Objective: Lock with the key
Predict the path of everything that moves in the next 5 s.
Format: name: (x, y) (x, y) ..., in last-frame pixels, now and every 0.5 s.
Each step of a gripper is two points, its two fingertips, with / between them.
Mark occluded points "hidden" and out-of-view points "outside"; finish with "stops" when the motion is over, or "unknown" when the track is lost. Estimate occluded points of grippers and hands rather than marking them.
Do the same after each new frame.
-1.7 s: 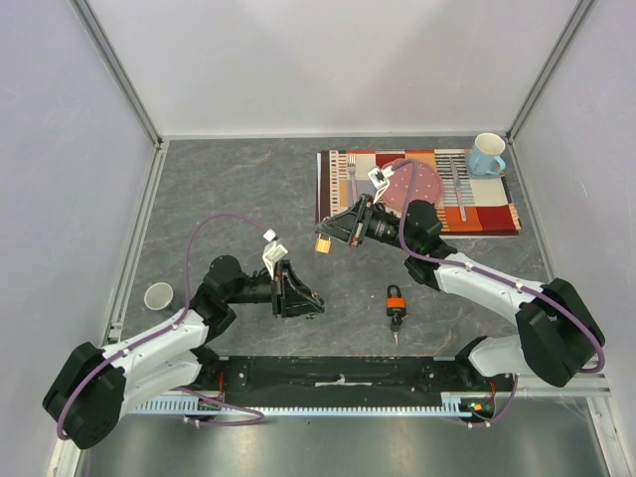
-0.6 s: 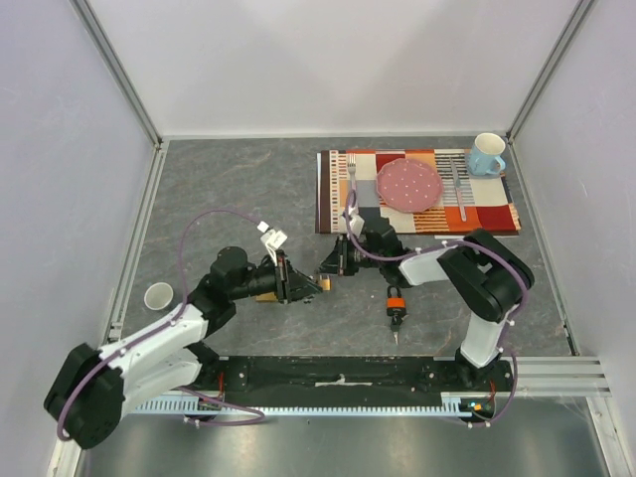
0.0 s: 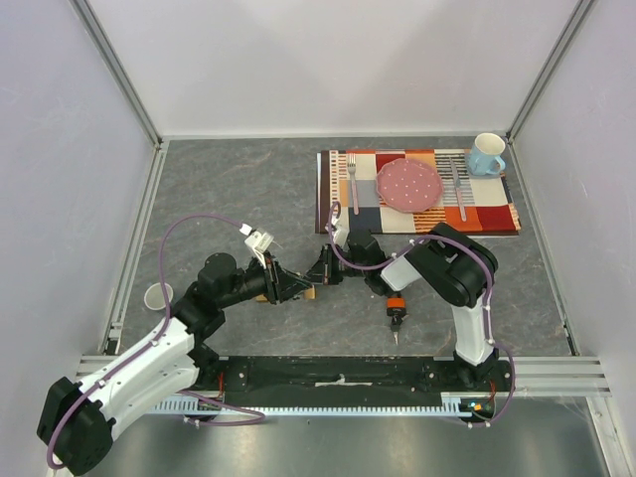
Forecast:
orange and black padlock: (396, 301) (396, 301) (396, 301) (396, 301) (396, 301) (396, 301) (396, 301) (396, 301) (393, 303) (374, 310) (359, 315)
black-headed keys: (396, 327) (396, 327) (396, 327) (396, 327) (396, 327) (396, 327) (396, 327) (396, 327) (394, 328) (378, 336) (362, 341)
robot's left gripper: (306, 280)/(309, 282) (306, 280)/(309, 282) (308, 287)/(312, 288) (307, 277)/(312, 278) (295, 284)/(308, 285) (292, 274)/(311, 275) (303, 278)/(322, 280) (336, 288)/(353, 293) (343, 289)/(359, 293) (343, 292)/(358, 296) (343, 296)/(358, 300)
robot's right gripper: (302, 279)/(303, 279) (298, 272)/(316, 267) (312, 251)/(336, 245) (328, 252)/(353, 246) (334, 253)/(360, 247) (336, 253)/(362, 247) (353, 258)/(380, 254) (382, 281)/(410, 282) (386, 299)/(400, 302) (376, 305)/(383, 308) (362, 309)/(367, 312)

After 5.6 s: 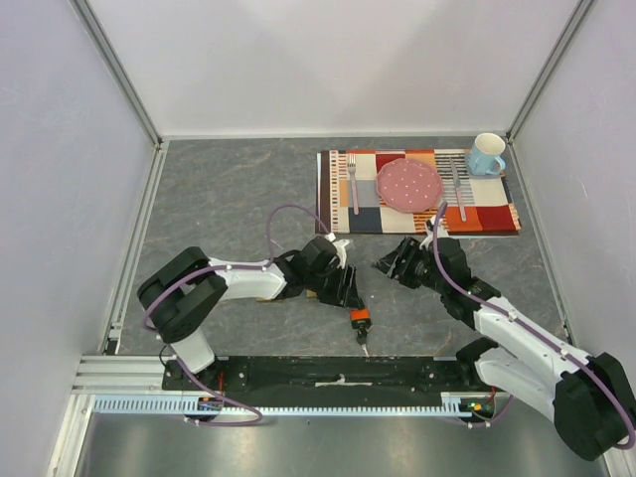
orange and black padlock: (360, 314) (363, 313) (363, 313) (363, 313) hidden hidden (328, 269) stops
black-headed keys: (363, 339) (355, 338) (355, 338) (354, 337) (351, 335) (338, 321) (311, 296) (307, 295) (310, 296) (311, 296) (316, 294)
robot's left gripper: (349, 305)/(361, 307) (357, 302)/(371, 305) (344, 306)/(365, 315) (352, 309)/(374, 320) (358, 313)/(371, 320) (343, 298)/(355, 304) (320, 270)/(332, 276) (321, 273)/(332, 281) (326, 272)/(337, 280) (326, 273)/(336, 281) (317, 264)/(340, 282)
robot's right gripper: (372, 264)/(386, 270) (381, 266)/(397, 273) (382, 260)/(406, 269) (393, 259)/(419, 269) (397, 259)/(423, 269) (392, 265)/(418, 273) (378, 265)/(400, 271) (344, 257)/(357, 254) (330, 263)/(335, 262) stops

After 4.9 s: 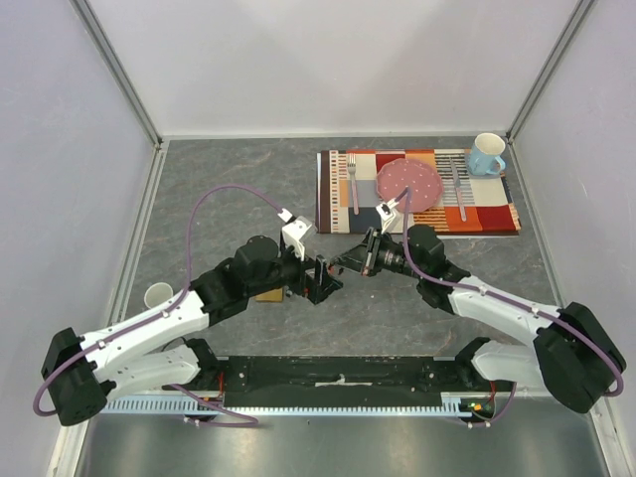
orange and black padlock: (331, 270) (332, 269) (333, 268) (334, 269) (332, 271) (331, 274) (335, 285) (336, 286) stops
black-headed keys: (316, 293) (318, 298) (319, 289) (319, 290) (319, 290) (319, 294) (320, 305) (321, 304) (321, 309) (320, 313) (319, 315)
robot's left gripper: (318, 264)/(341, 282) (320, 268)/(337, 281) (327, 269)/(340, 279) (332, 276)/(338, 280) (329, 276)/(334, 280) (328, 284)/(332, 288) (333, 296)/(335, 300) (335, 295)/(337, 299) (337, 294)/(339, 299) (338, 299)/(339, 303) (339, 302)/(338, 306)
robot's right gripper: (333, 260)/(333, 260) (335, 258)/(335, 258) (336, 257)/(336, 257) (337, 256)/(337, 256) (333, 255)/(343, 255) (343, 249)/(362, 246) (344, 258)/(352, 252) (342, 269)/(345, 264) (341, 271)/(341, 271) (341, 272)/(341, 272) (337, 276)/(337, 276)

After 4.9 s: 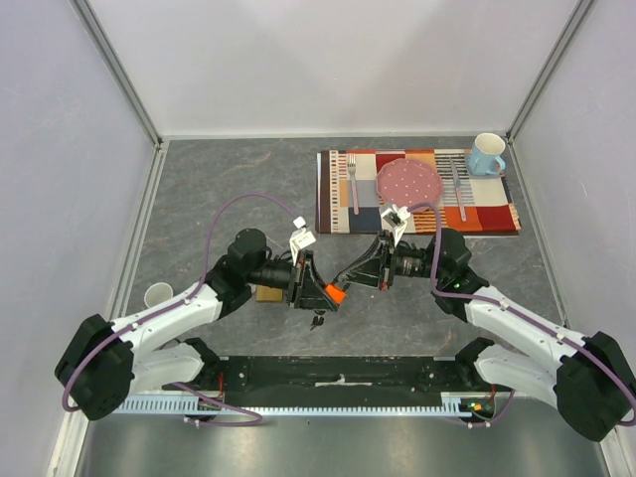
orange and black padlock: (336, 291) (333, 289) (331, 286) (329, 284) (326, 280) (322, 274) (318, 267) stops
black-headed keys: (319, 316) (317, 313) (316, 310) (314, 306) (312, 301) (310, 297) stops
robot's left gripper: (338, 302)/(338, 306) (337, 299)/(338, 303) (334, 295)/(335, 299) (331, 290)/(331, 294) (328, 289)/(329, 292) (325, 286)/(325, 289) (324, 271)/(325, 275) stops
robot's right gripper: (338, 275)/(338, 275) (334, 276)/(334, 276) (331, 274)/(331, 274) (329, 272)/(329, 272) (324, 271)/(324, 271) (318, 270)/(318, 270) (311, 259)/(327, 242) (339, 242)/(352, 231) (320, 261)/(326, 251) (309, 260)/(311, 256) (306, 252)/(306, 252)

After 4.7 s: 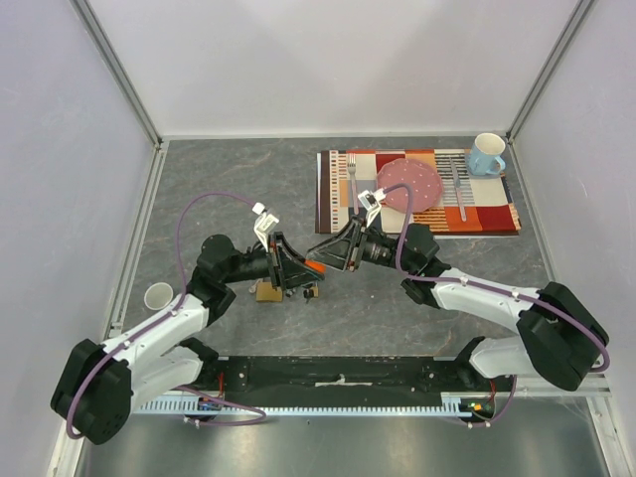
orange and black padlock: (315, 264) (316, 264) (326, 259) (338, 252) (338, 250) (338, 249) (337, 249) (335, 250) (336, 248) (336, 247) (339, 258)
black-headed keys: (308, 291) (309, 294) (320, 285) (331, 273) (331, 273) (329, 275) (328, 279) (325, 285) (321, 315) (324, 310) (322, 279)
robot's left gripper: (322, 270)/(323, 274) (323, 272)/(324, 276) (322, 265)/(325, 280) (317, 265)/(321, 282) (319, 261)/(324, 278) (334, 268)/(337, 282) (338, 276)/(338, 276) (335, 281)/(335, 281) (329, 312)/(329, 312) (331, 303)/(331, 303) (329, 269)/(329, 269)
robot's right gripper: (307, 255)/(308, 251) (306, 252)/(306, 252) (314, 251)/(314, 251) (334, 233)/(334, 233) (334, 233)/(334, 233) (332, 231)/(332, 231) (332, 231)/(332, 231) (330, 234)/(330, 234) (332, 230)/(332, 230) (332, 229)/(332, 229) (332, 244)/(332, 244)

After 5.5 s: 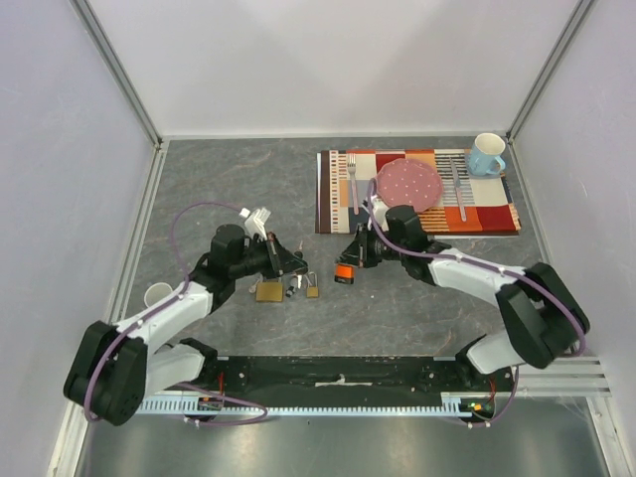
black-headed keys: (300, 268) (297, 275) (298, 277) (298, 277) (301, 277) (306, 278) (320, 283) (324, 285) (328, 294) stops
robot's left gripper: (305, 263)/(305, 263) (300, 270)/(300, 270) (303, 272)/(303, 272) (303, 272)/(303, 272) (305, 273)/(305, 273) (309, 274)/(309, 274) (325, 280)/(325, 280) (328, 282)/(328, 282) (323, 273)/(338, 273) (325, 266)/(339, 269) (313, 262)/(327, 263)
robot's right gripper: (338, 260)/(338, 260) (334, 270)/(334, 270) (332, 274)/(332, 274) (323, 268)/(342, 266) (333, 244)/(357, 239) (357, 228)/(384, 223) (359, 227)/(387, 224) (358, 229)/(386, 225) (358, 229)/(386, 225) stops

